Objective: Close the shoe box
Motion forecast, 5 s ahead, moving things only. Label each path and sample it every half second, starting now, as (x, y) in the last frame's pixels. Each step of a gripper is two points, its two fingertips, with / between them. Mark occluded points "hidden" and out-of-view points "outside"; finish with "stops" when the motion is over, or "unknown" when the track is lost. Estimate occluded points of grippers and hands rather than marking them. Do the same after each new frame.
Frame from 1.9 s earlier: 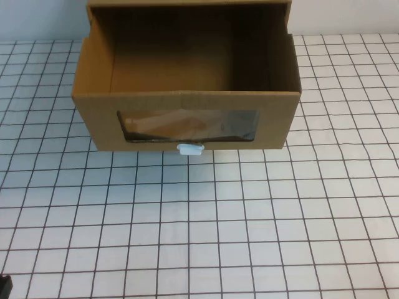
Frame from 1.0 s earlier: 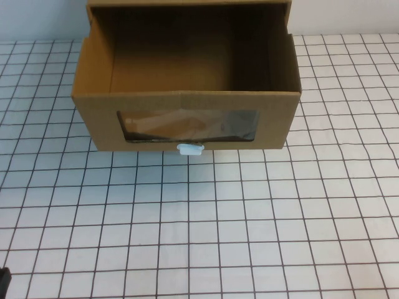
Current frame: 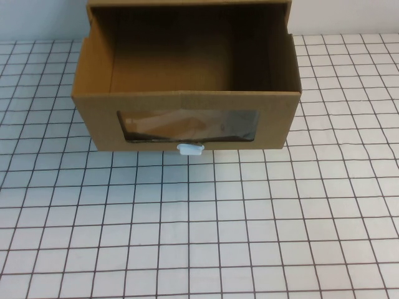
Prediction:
robot's right gripper: outside outside outside outside outside outside (189, 110)/(189, 110) (138, 151)/(137, 151) (141, 96)/(141, 96) (139, 99)/(139, 99) (160, 168)/(160, 168)

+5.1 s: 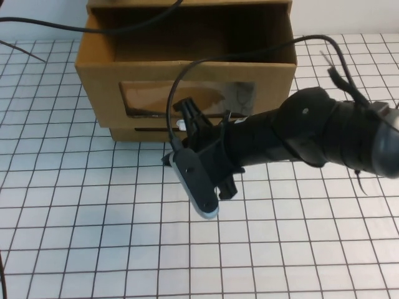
robot's right gripper: (170, 163)/(170, 163) (180, 106)/(180, 106) (172, 105)/(172, 105) (168, 121)/(168, 121) (213, 100)/(213, 100) (190, 85)/(190, 85) (199, 15)/(199, 15) outside outside outside outside

